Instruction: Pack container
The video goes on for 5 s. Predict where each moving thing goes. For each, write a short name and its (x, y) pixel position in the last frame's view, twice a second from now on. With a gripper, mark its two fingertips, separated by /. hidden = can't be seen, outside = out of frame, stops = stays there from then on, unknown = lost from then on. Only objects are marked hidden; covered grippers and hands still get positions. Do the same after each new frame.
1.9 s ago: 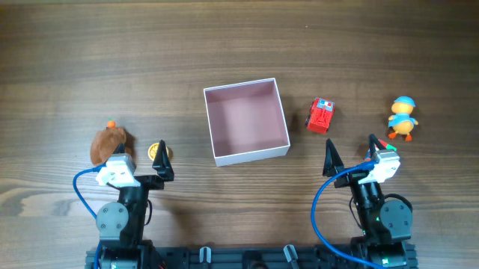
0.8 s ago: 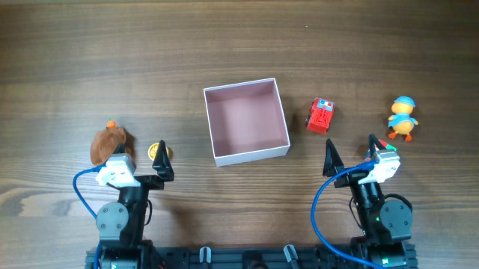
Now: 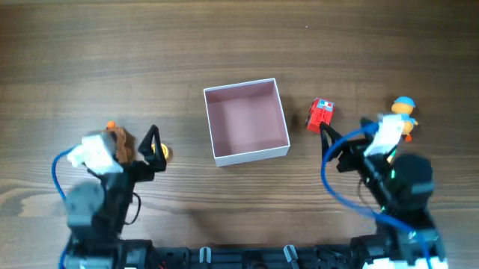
robot's left gripper: (115, 132)/(154, 127) (122, 115)/(160, 101) (172, 109)/(172, 109) (192, 99)/(192, 99) (194, 98)/(197, 98) (142, 103)/(170, 95) (134, 105)/(173, 94) stops
robot's right gripper: (323, 124)/(359, 120) (333, 113)/(341, 112) (307, 125)/(307, 125) (287, 137)/(287, 137) (283, 137)/(284, 137) (290, 74)/(330, 77) (306, 103)/(340, 114) (300, 111)/(333, 120) (302, 108)/(335, 117) (306, 119)/(332, 125) (306, 116)/(330, 121)

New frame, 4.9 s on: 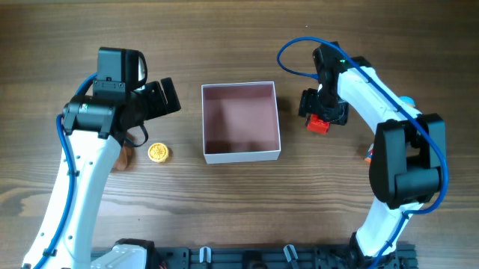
red toy truck: (320, 116) (318, 116) (319, 116) (323, 117) (303, 114) (282, 111) (266, 109) stops
robot's right gripper: (305, 115)/(331, 121) (308, 115)/(330, 120) (313, 115)/(329, 118) (317, 115)/(332, 117) (254, 95)/(270, 94) (260, 107)/(275, 107) (258, 107)/(278, 107) (258, 93)/(287, 91) (403, 105)/(434, 137) (375, 137)/(401, 163) (370, 138)/(394, 160)

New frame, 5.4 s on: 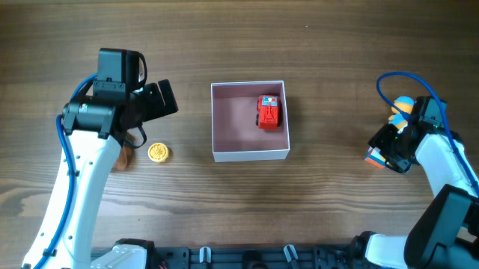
multicolored puzzle cube: (379, 155) (374, 155) (295, 113) (249, 105) stops
robot's left gripper: (130, 108)/(169, 97) (130, 108)/(169, 97) (119, 110)/(157, 95) (118, 111)/(157, 95) (118, 112)/(157, 97) (118, 112)/(157, 97) stops
robot's right gripper: (373, 143)/(389, 158) (371, 146)/(383, 158) (277, 87)/(296, 86) (236, 108)/(253, 107) (242, 110)/(258, 111) (237, 104)/(258, 105) (238, 103)/(265, 102) (414, 69)/(451, 94) (387, 103)/(421, 119) (384, 103)/(416, 118) (390, 111)/(401, 117)

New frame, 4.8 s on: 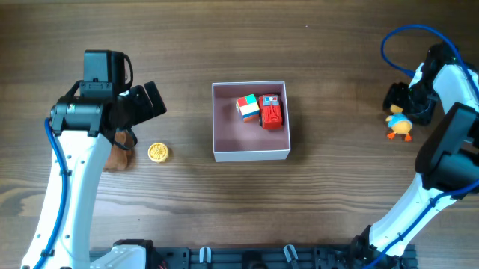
toy duck with blue cap: (400, 120) (394, 118) (310, 117) (227, 115) (228, 117) (228, 116) (228, 116) (228, 116) (228, 116) hidden hidden
brown plush toy: (111, 146) (111, 146) (111, 146) (111, 146) (111, 146) (111, 146) (111, 146) (119, 150) (127, 93) (247, 129) (242, 134)
robot's left gripper: (118, 116)/(157, 101) (113, 117)/(151, 101) (108, 119)/(146, 102) (108, 119)/(146, 102) (109, 121)/(146, 103) (87, 150)/(125, 127) (88, 144)/(125, 133) (114, 153)/(129, 148) (124, 98)/(129, 97) (246, 123)/(249, 127) (233, 128)/(245, 144)
robot's right gripper: (385, 109)/(409, 120) (392, 113)/(393, 114) (248, 86)/(249, 86) (226, 105)/(228, 105) (217, 108)/(236, 106) (381, 65)/(424, 85) (364, 74)/(405, 90) stops

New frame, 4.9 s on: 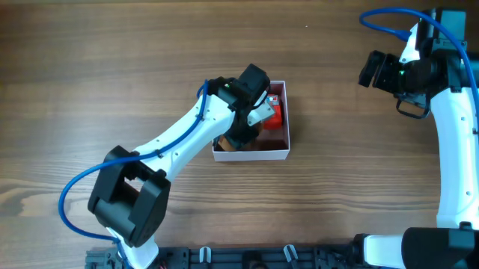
round yellow patterned toy: hidden hidden hidden (158, 152) (158, 152) (158, 152) (159, 143) hidden hidden (277, 140) (277, 140)
robot's left gripper: (237, 133)/(241, 139) (231, 123)/(248, 146) (218, 113)/(219, 114) (123, 137)/(158, 121) (139, 154)/(170, 139) (150, 157)/(168, 149) (153, 146)/(166, 141) (262, 120)/(273, 133) (261, 123)/(277, 143) (187, 75)/(225, 88) (112, 82)/(154, 77)
robot's right gripper: (362, 75)/(402, 90) (362, 75)/(402, 90) (362, 75)/(402, 90) (362, 75)/(402, 89) (362, 75)/(402, 89) (362, 75)/(402, 89) (362, 75)/(402, 89) (362, 76)/(402, 90) (362, 76)/(402, 90) (357, 71)/(398, 82) (357, 30)/(403, 34)

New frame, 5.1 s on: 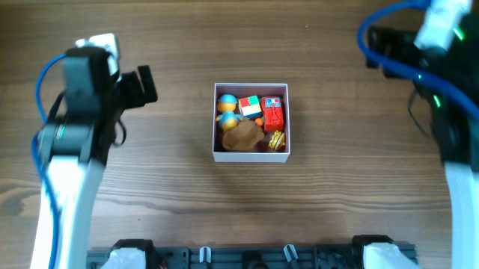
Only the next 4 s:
robot's left gripper: (103, 80)/(148, 74) (91, 136)/(136, 125) (89, 139)/(133, 126) (89, 140)/(133, 127) (89, 140)/(133, 127) (89, 141)/(134, 128) (93, 146)/(135, 136) (119, 145)/(157, 141) (121, 144)/(159, 141)
robot's right gripper: (371, 30)/(423, 33) (359, 131)/(406, 133) (359, 135)/(406, 137) (339, 141)/(379, 137) (332, 140)/(370, 135) stops

